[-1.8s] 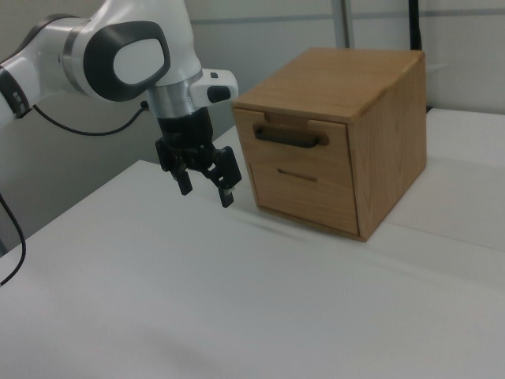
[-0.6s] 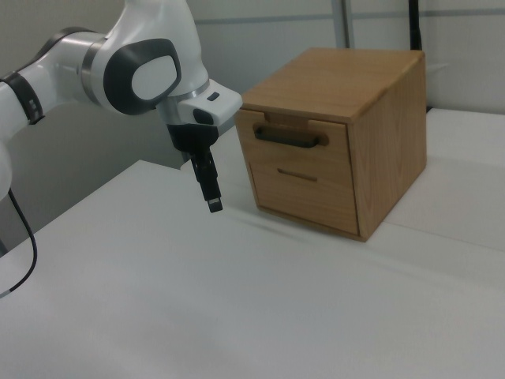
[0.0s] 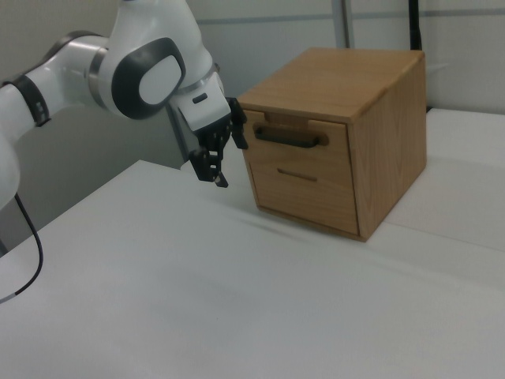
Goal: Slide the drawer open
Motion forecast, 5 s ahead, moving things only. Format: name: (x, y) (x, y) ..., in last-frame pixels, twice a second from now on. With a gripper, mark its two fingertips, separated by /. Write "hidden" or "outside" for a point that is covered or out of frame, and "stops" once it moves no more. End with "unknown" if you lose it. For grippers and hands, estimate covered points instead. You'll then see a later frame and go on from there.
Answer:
wooden drawer with black handle: (320, 125) (320, 125) (320, 125) (319, 126) (317, 128) (314, 131) (308, 136) (303, 140) (293, 149) (282, 158) (272, 167)
gripper: (225, 185)/(244, 150) (252, 179)/(264, 143) (266, 170)/(274, 135) (280, 170)/(285, 137) (287, 165)/(290, 142) (288, 160)/(289, 156) (276, 162)/(276, 160) (267, 169)/(268, 167) (252, 181)/(253, 179) (238, 191)/(239, 189) (220, 203)/(221, 201)

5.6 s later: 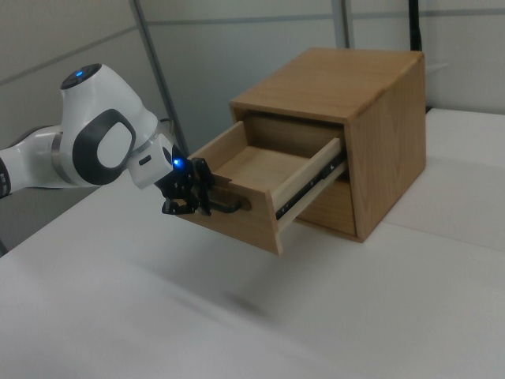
gripper: (209, 213)/(210, 211) (202, 225)/(207, 215) (191, 232)/(204, 203) (187, 215)/(199, 180) (182, 216)/(177, 188) (190, 212)/(169, 195) (191, 211)/(167, 196) (191, 208)/(165, 194) (190, 209)/(163, 195) (187, 213)/(160, 200) (182, 216)/(154, 204)

